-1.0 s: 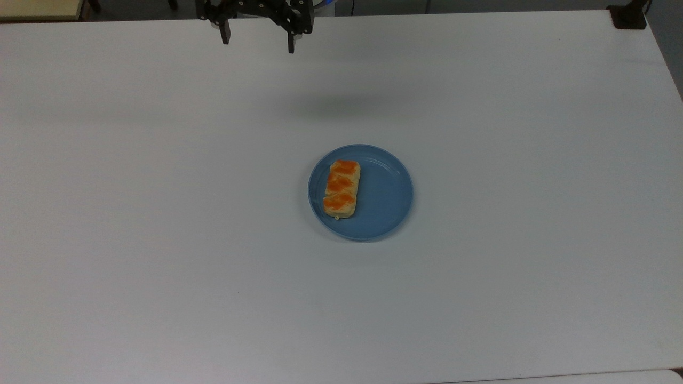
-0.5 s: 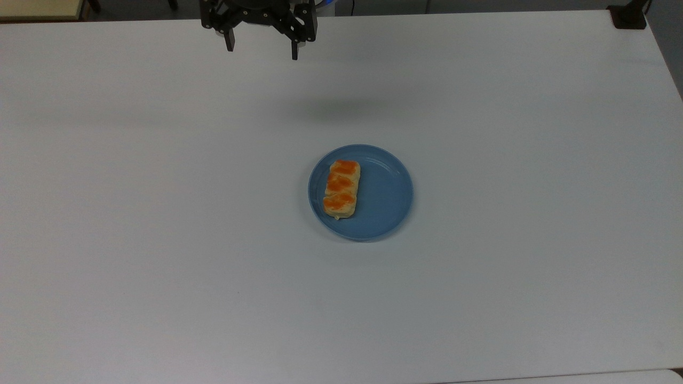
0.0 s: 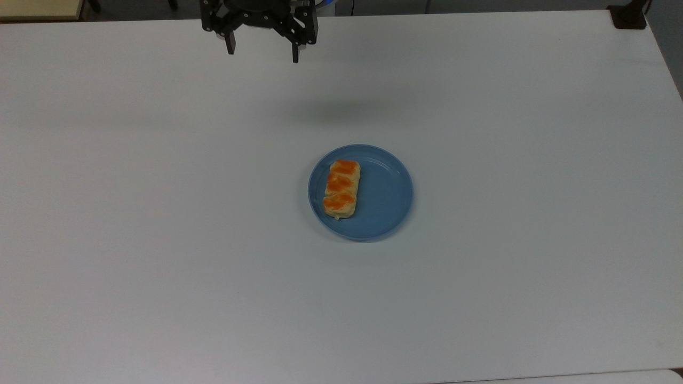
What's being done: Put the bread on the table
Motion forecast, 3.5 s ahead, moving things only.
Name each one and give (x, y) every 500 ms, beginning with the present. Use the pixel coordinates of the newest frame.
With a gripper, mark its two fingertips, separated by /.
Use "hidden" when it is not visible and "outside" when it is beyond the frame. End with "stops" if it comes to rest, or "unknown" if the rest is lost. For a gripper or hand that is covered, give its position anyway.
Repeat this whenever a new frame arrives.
golden bread loaf: (341, 189) (341, 189) (342, 189) (342, 189) (335, 179) (248, 154) (189, 169) (187, 170)
robot gripper: (232, 53)/(296, 62) (278, 113)/(336, 126) (317, 173)/(368, 185) (331, 180)/(357, 186) (326, 172)/(345, 174) (239, 148)/(257, 148) (172, 158)/(199, 161) (143, 155)/(201, 160)

